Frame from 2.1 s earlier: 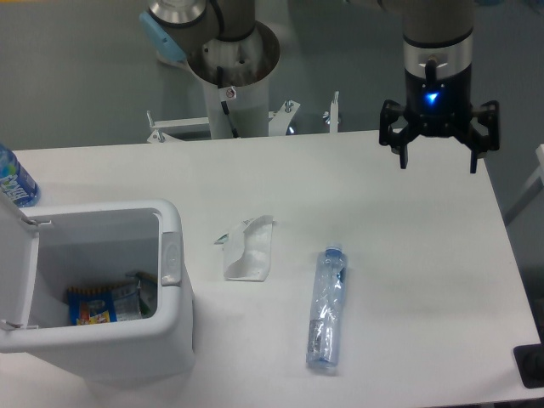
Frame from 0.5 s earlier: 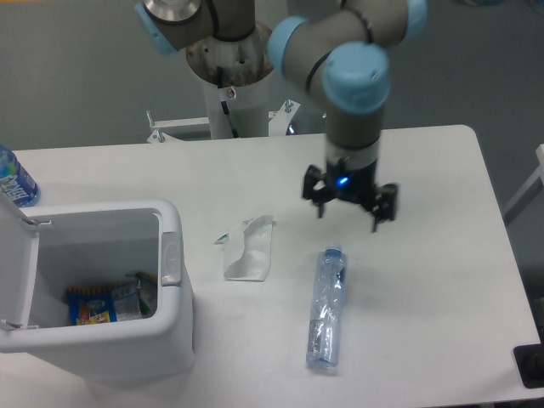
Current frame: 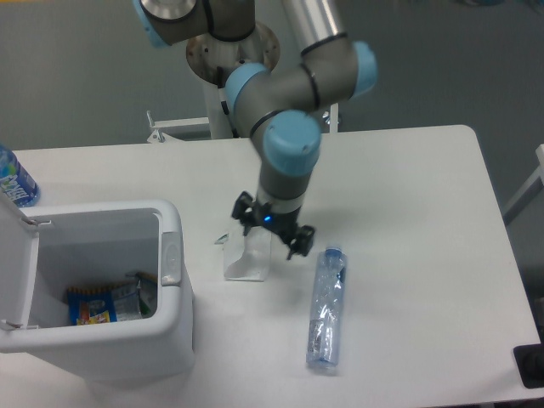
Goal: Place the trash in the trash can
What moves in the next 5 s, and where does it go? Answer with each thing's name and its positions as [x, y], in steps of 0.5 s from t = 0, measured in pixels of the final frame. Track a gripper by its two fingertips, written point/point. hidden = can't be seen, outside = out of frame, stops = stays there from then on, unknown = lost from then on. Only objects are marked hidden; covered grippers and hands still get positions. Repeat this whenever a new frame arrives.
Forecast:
white plastic wrapper: [247, 249] [247, 249] [247, 250] [275, 254] [262, 248] [250, 241] [204, 250] [116, 278] [114, 303] stops
gripper: [289, 254]/[249, 232] [250, 266]/[213, 243] [231, 261]/[231, 261] [246, 258]/[246, 258] [279, 259]/[279, 259] [282, 250]/[282, 250] [177, 224]/[177, 224] [93, 277]/[56, 255] [107, 285]/[41, 243] [237, 286]/[162, 267] [368, 264]/[298, 265]

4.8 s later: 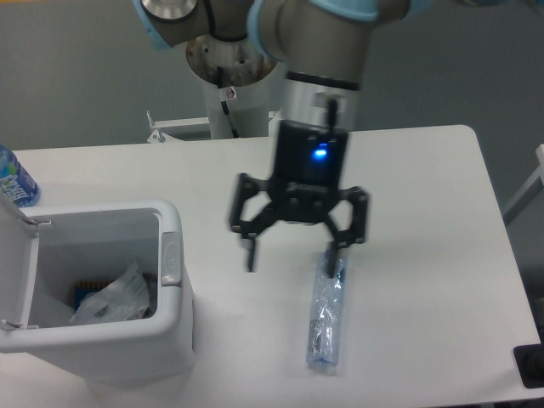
clear plastic bottle: [327, 309] [327, 309] [327, 309] [327, 309] [327, 309] [327, 309] [328, 308] [328, 308] [342, 318] [367, 329] [314, 328]
gripper: [325, 272]/[252, 267] [398, 261]/[332, 266] [395, 302]/[340, 306] [363, 335]/[313, 334] [348, 343]/[300, 341] [345, 349]/[298, 346] [347, 348]/[308, 346] [340, 346]/[313, 344] [357, 356]/[327, 354] [401, 372]/[362, 377] [372, 361]/[327, 364]

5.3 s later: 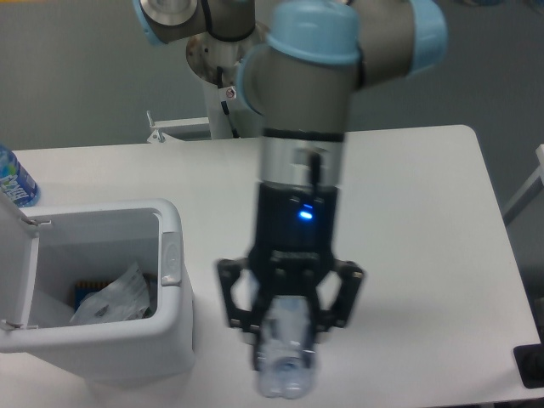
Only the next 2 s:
white plastic wrapper: [114, 303] hidden [112, 306] [105, 310] [102, 312]
clear plastic bottle: [280, 328] [158, 315] [97, 300] [125, 292] [133, 291]
gripper: [310, 363]/[262, 363] [175, 347]/[121, 343] [88, 351]/[13, 337] [133, 329]/[40, 313] [336, 299]/[249, 302]

